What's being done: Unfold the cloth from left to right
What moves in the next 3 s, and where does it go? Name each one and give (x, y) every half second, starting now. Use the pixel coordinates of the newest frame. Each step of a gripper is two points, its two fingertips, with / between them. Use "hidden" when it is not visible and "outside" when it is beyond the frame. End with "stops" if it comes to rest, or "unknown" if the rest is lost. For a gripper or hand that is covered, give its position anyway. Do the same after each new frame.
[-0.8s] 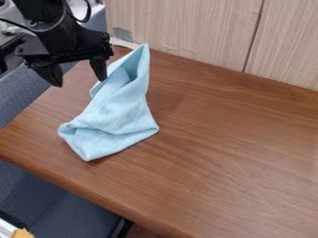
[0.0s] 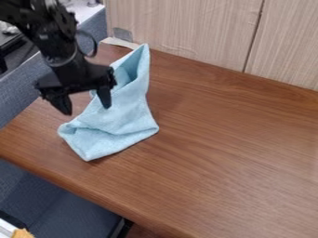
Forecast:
light blue cloth: (115, 110) (115, 111) (131, 108) (177, 109) (204, 110) stops
black robot gripper: (69, 115)/(108, 108) (77, 131)/(110, 125) (94, 126)/(128, 122) (146, 119)/(182, 118) (178, 115)/(215, 116) (178, 107)/(215, 108) (176, 84)/(217, 84)

